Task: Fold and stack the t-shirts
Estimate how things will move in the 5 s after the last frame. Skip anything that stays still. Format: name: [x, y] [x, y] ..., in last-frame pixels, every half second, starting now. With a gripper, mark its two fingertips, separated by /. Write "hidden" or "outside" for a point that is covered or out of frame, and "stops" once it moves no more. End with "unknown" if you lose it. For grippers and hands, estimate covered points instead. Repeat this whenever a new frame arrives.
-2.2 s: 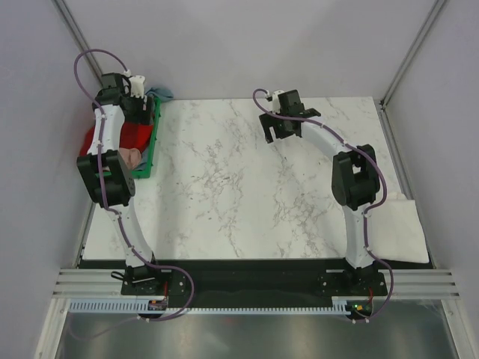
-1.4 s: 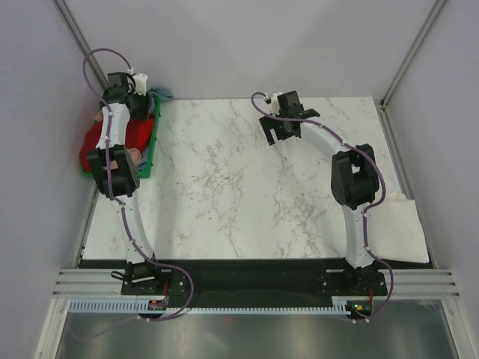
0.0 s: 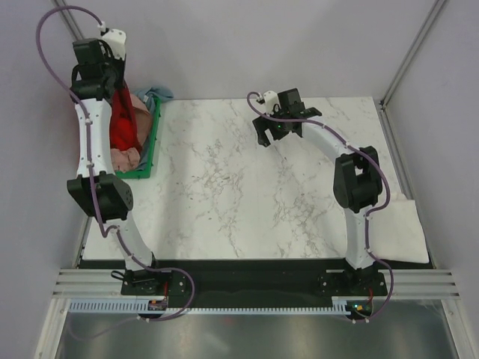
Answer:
dark red t-shirt: [121, 120] [135, 119] [155, 123] [169, 117] [183, 110] [195, 104] [208, 105] [256, 112] [284, 147] [285, 188] [277, 190]
bright red t-shirt: [122, 129] [126, 140] [133, 163] [135, 166] [137, 169] [139, 172] [143, 172] [163, 171] [184, 172] stops
robot's left gripper: [120, 73]/[120, 73] [115, 54]/[115, 54] [181, 89]/[181, 89] [230, 135]/[230, 135] [179, 24]/[179, 24] [205, 13]/[205, 13] [231, 16]/[231, 16] [269, 13]/[269, 13] [275, 61]/[275, 61] [237, 118]/[252, 138] [198, 150]/[213, 165]
robot's right gripper: [259, 143]/[275, 131] [261, 128]/[278, 113] [283, 135]/[303, 117] [285, 150]/[303, 129] [294, 163]/[313, 143] [299, 166]/[318, 146] [308, 163]/[328, 146] [312, 165]/[333, 148] [314, 169]/[335, 153] [314, 175]/[334, 160] [312, 177]/[332, 162]

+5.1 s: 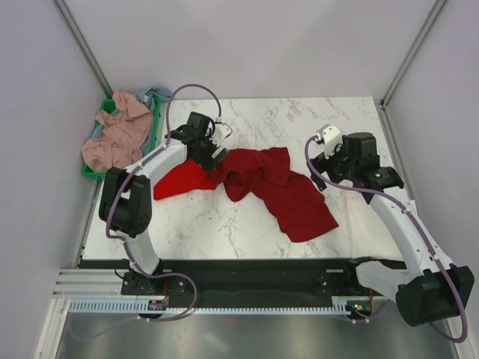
bright red t-shirt: [184, 172] [184, 172] [171, 150] [146, 149] [122, 148] [127, 144] stops
robot's left gripper: [197, 153]/[212, 167] [198, 162]/[201, 164] [152, 103]/[152, 103] [79, 38]/[79, 38] [90, 79]/[110, 83] [118, 122]/[131, 125] [140, 175]/[150, 177] [140, 176]/[151, 179] [138, 160]/[148, 161] [143, 150]/[153, 153] [143, 162]/[153, 165]
robot's right gripper: [311, 177]/[331, 162] [311, 178]/[330, 163] [309, 178]/[329, 163] [308, 177]/[327, 162] [308, 178]/[326, 162] [263, 176]/[267, 160] [230, 182]/[229, 170] [229, 174]/[229, 174] [209, 83]/[209, 83] [249, 111]/[252, 92] [228, 185]/[226, 172]

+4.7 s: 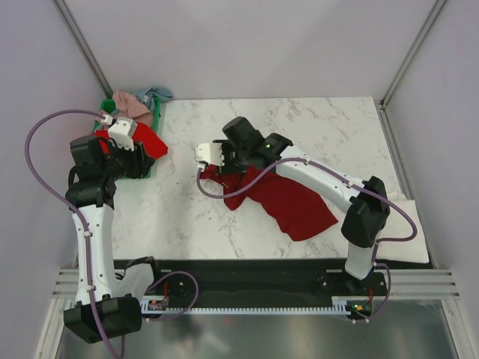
dark red t-shirt: [272, 192] [272, 192] [272, 192] [272, 192] [246, 176] [241, 162] [256, 161] [264, 157] [265, 156] [265, 155] [272, 154]
robot's left gripper: [143, 156]/[153, 159] [143, 169]/[154, 171] [143, 172]/[154, 174] [143, 172]/[154, 174] [139, 162]/[154, 165] [185, 166]/[194, 174] [237, 185]/[243, 194] [276, 196]/[282, 207] [282, 199]/[287, 209] [278, 200]/[278, 200] [217, 134]/[217, 134]
robot's right gripper: [230, 165]/[229, 151] [232, 202]/[228, 189] [230, 211]/[226, 201] [225, 194]/[225, 194] [199, 89]/[199, 89] [267, 59]/[267, 59] [290, 82]/[290, 82] [327, 95]/[327, 95] [331, 104]/[331, 104] [332, 108]/[332, 108] [333, 110]/[333, 110]

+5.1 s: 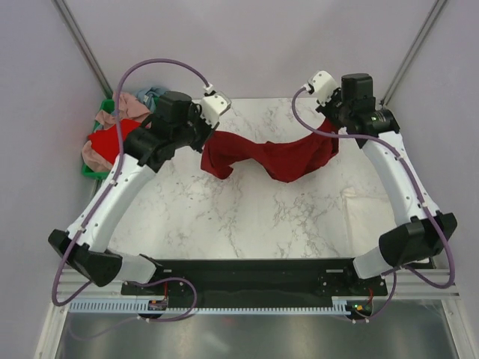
dark red t-shirt: [273, 153] [258, 178] [246, 194] stops
robot's left gripper: [213, 134]/[213, 134] [181, 126]/[181, 126] [200, 152]/[200, 152] [195, 133]/[200, 137] [191, 153]/[199, 158] [191, 163]/[196, 166] [193, 162]/[193, 162] [189, 145]/[189, 145] stops
robot's right gripper: [332, 111]/[332, 111] [340, 120]/[340, 120] [315, 145]/[315, 145] [304, 134]/[304, 134] [303, 141]/[303, 141] [304, 141]/[304, 141] [303, 141]/[303, 141] [318, 168]/[324, 158] [316, 209]/[319, 200] [313, 213]/[317, 205] [311, 211]/[312, 208]

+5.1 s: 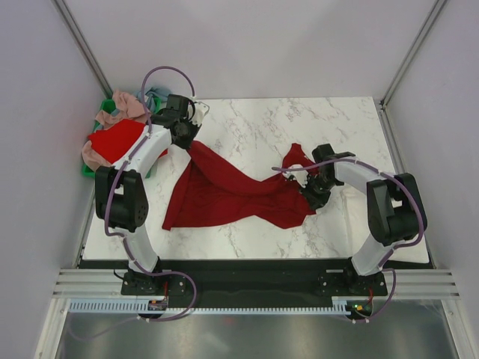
dark red t-shirt: [244, 192] [244, 189] [245, 180] [259, 148] [263, 117] [271, 131] [280, 148] [265, 185] [254, 183] [253, 177] [251, 174]
robot's left gripper: [188, 145]/[188, 145] [187, 144]/[187, 144] [183, 120]/[183, 120] [172, 85]/[172, 85] [144, 59]/[144, 59] [112, 53]/[112, 53] [94, 36]/[94, 36] [180, 103]/[180, 103] [195, 114]/[195, 114] [191, 100]/[191, 100] [181, 96]/[181, 96]
robot's right gripper: [311, 210]/[311, 209] [312, 200]/[312, 200] [320, 125]/[320, 125] [349, 46]/[349, 46] [398, 5]/[398, 5] outside outside [341, 65]/[341, 65] [315, 100]/[315, 100] [317, 79]/[317, 79] [302, 85]/[302, 85]

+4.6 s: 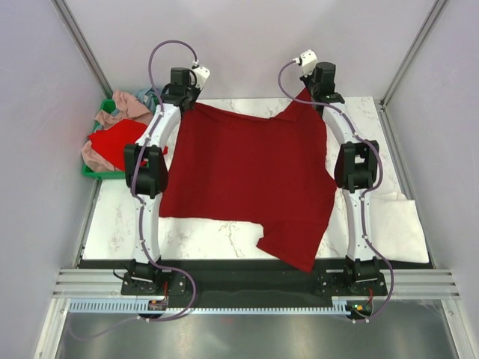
dark red t-shirt: [253, 174] [250, 174] [249, 173] [249, 173] [249, 178] [249, 182] [249, 186] stops
robot's left gripper: [189, 99]/[189, 99] [181, 96]/[181, 96] [185, 107]/[185, 107] [178, 103]/[178, 103] [176, 111]/[176, 111] [174, 119]/[174, 119] [174, 143]/[174, 143] [168, 133]/[176, 138] [177, 133]/[183, 136] [181, 129]/[186, 131] [186, 133]/[191, 135]
robot's right gripper: [314, 80]/[314, 80] [300, 88]/[300, 88] [308, 87]/[308, 87] [317, 84]/[317, 84] [322, 101]/[322, 101] [326, 112]/[326, 112] [321, 139]/[321, 139] [317, 148]/[322, 145] [316, 125]/[321, 123] [314, 124]/[318, 122] [313, 134]/[317, 132]

